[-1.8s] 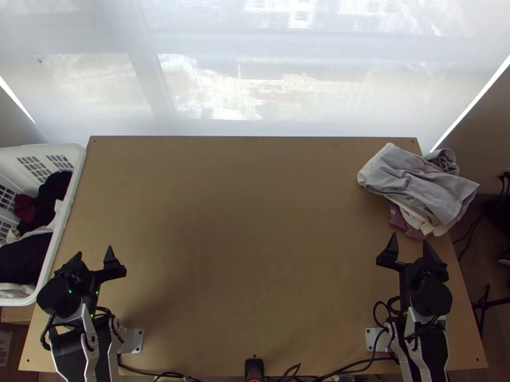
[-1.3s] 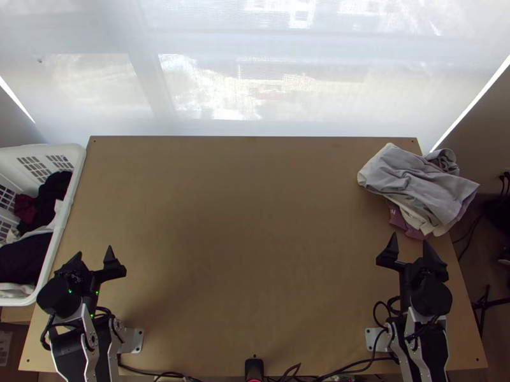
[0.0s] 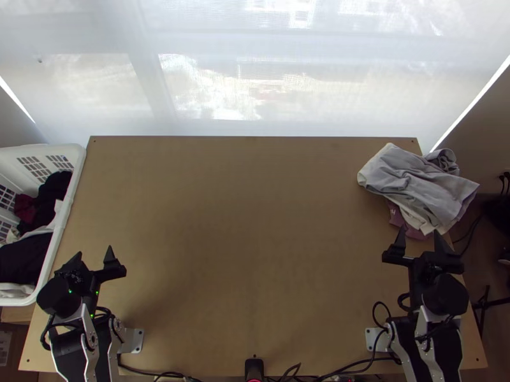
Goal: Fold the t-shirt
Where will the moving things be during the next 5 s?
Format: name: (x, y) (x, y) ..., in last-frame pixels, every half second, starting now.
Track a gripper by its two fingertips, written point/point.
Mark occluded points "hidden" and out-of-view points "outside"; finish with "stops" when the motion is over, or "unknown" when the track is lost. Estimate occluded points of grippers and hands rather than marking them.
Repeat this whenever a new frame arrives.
black t-shirt: (22, 259) (22, 259) (22, 259) (22, 259) (22, 259) (22, 258) (22, 257) (22, 255) (21, 247) (20, 237) (21, 222)
robot's left gripper: (83, 252)/(114, 247) (83, 252)/(114, 247) (80, 252)/(112, 247) (64, 243)/(97, 235) (11, 224)/(41, 204) (4, 226)/(27, 204) (11, 247)/(32, 229) (26, 251)/(44, 237) (32, 240)/(32, 240) (8, 218)/(8, 218) outside
robot's right gripper: (400, 224)/(435, 229) (409, 206)/(452, 205) (407, 206)/(449, 205) (404, 222)/(444, 221) (400, 233)/(440, 231) (401, 236)/(440, 235) (401, 237)/(440, 236) (401, 242)/(439, 240) (402, 246)/(440, 245) (401, 251)/(438, 250) (400, 257)/(437, 256)

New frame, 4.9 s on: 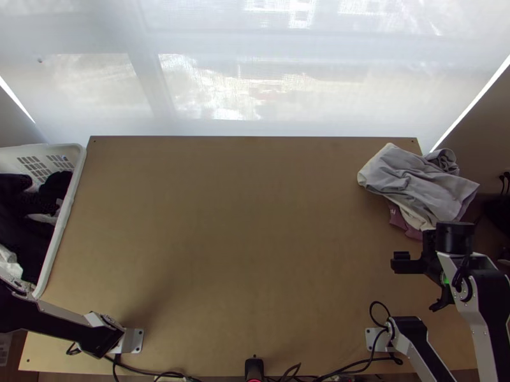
black t-shirt: (19, 229) (28, 194) (38, 159) (138, 153) (229, 193) (253, 229) (261, 249) (261, 255) stops
robot's left gripper: outside outside outside (98, 69)/(98, 69) (247, 180)/(247, 180) (287, 253)/(287, 253) (272, 255)/(284, 283) (201, 203)/(224, 223) (120, 192)/(150, 199) (82, 231)/(115, 232) (79, 257)/(112, 256)
robot's right gripper: (400, 255)/(437, 254) (401, 262)/(439, 261) (403, 265)/(442, 265) (405, 266)/(444, 267) (408, 268)/(447, 270) (416, 272)/(456, 276) (417, 277)/(458, 283) (405, 257)/(445, 256) (354, 217)/(387, 202) (282, 208)/(306, 188) (238, 204)/(258, 185)

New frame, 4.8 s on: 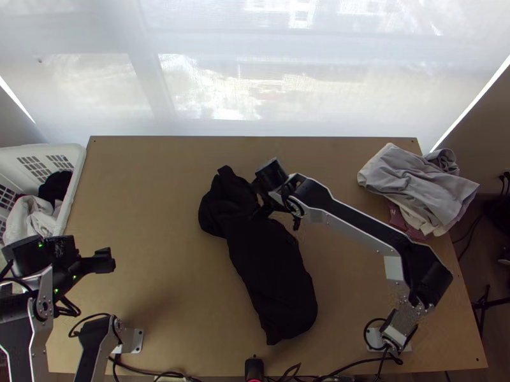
black t-shirt: (261, 258) (261, 258) (261, 257) (261, 251) (264, 231) (283, 189) (288, 145) (236, 167) (235, 176) stops
robot's left gripper: (80, 250)/(113, 249) (80, 261)/(113, 259) (81, 264)/(114, 261) (84, 261)/(116, 258) (91, 247)/(122, 247) (100, 235)/(131, 237) (104, 232)/(134, 234) (113, 229)/(142, 233) (149, 212)/(174, 217) (194, 210)/(216, 221) (225, 217)/(231, 221)
robot's right gripper: (251, 209)/(272, 188) (227, 200)/(246, 182) (231, 195)/(232, 194) (232, 177)/(232, 177) (249, 154)/(250, 154) (292, 106)/(293, 106) (295, 42)/(295, 42) (236, 68)/(237, 67) (212, 106)/(212, 105) (203, 102)/(204, 101) (204, 96)/(204, 95)

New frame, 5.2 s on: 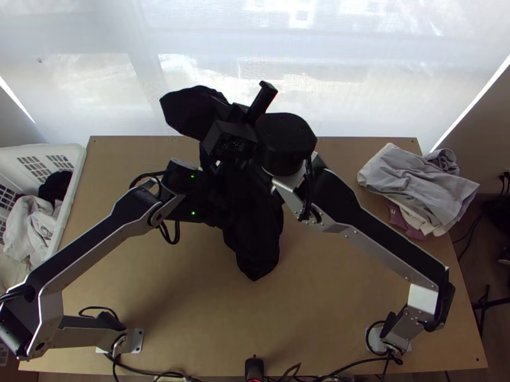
black t-shirt: (237, 179) (235, 176) (232, 172) (237, 158) (245, 155) (256, 177) (267, 198) (287, 231) (285, 250) (276, 259) (271, 256)
robot's left gripper: (230, 218)/(230, 218) (211, 209)/(211, 209) (179, 197)/(179, 197) (127, 164)/(127, 164) (89, 138)/(89, 138) (63, 121)/(63, 121) (103, 167)/(103, 167) (142, 240)/(142, 240) (160, 246)/(160, 246) (178, 256)/(178, 256) (180, 252)/(180, 252)
robot's right gripper: (207, 94)/(207, 93) (234, 79)/(234, 78) (267, 70)/(267, 69) (321, 75)/(322, 75) (373, 85)/(374, 85) (407, 93)/(408, 92) (418, 118)/(419, 117) (415, 163)/(415, 163) (397, 176)/(397, 175) (373, 208)/(373, 208) (365, 220)/(366, 219)

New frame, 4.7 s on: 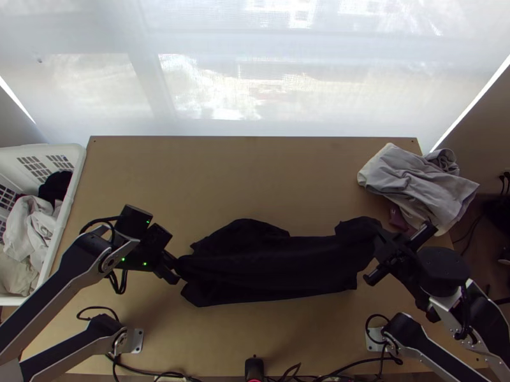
black t-shirt: (273, 263) (269, 251) (255, 173) (267, 149) (263, 205) (260, 222) (259, 229) (261, 230) (261, 231) (261, 231) (261, 236)
robot's left gripper: (180, 265)/(180, 265) (175, 220)/(175, 220) (156, 131)/(156, 131) (162, 125)/(162, 125) (184, 231)/(184, 231) (173, 268)/(184, 287) (180, 226)/(199, 241) (191, 206)/(211, 215) (192, 217)/(204, 222) (207, 227)/(207, 227) (186, 281)/(186, 281)
robot's right gripper: (371, 223)/(371, 223) (362, 198)/(363, 198) (365, 117)/(366, 117) (366, 99)/(367, 99) (361, 172)/(361, 172) (350, 236)/(359, 224) (361, 259)/(384, 232) (375, 258)/(402, 234) (377, 257)/(405, 234) (377, 245)/(406, 222) (364, 215)/(392, 193)

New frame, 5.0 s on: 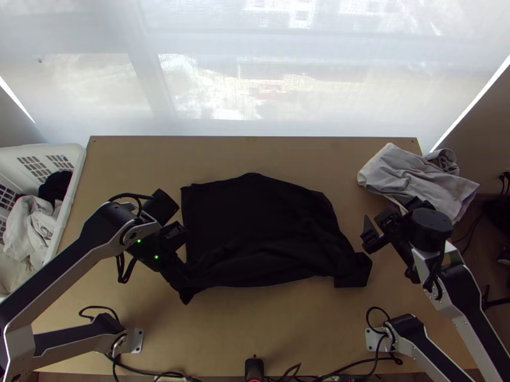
black t-shirt: (261, 236) (261, 236) (261, 236) (261, 235) (260, 226) (262, 195) (248, 160) (230, 153) (214, 153) (223, 183) (238, 189)
robot's left gripper: (186, 281)/(186, 281) (183, 287)/(183, 287) (184, 286)/(184, 286) (186, 284)/(186, 284) (184, 276)/(184, 276) (165, 226)/(165, 226) (104, 165)/(104, 165) (37, 137)/(37, 137) outside (15, 147)/(15, 147) (126, 128)/(126, 128)
robot's right gripper: (364, 215)/(392, 193) (326, 216)/(348, 192) (302, 227)/(319, 204) (301, 227)/(310, 215) (314, 184)/(315, 184) (337, 129)/(337, 128) (347, 95)/(347, 95) (357, 65)/(358, 64) (427, 44)/(428, 43) (398, 94)/(399, 94) (336, 136)/(336, 136)

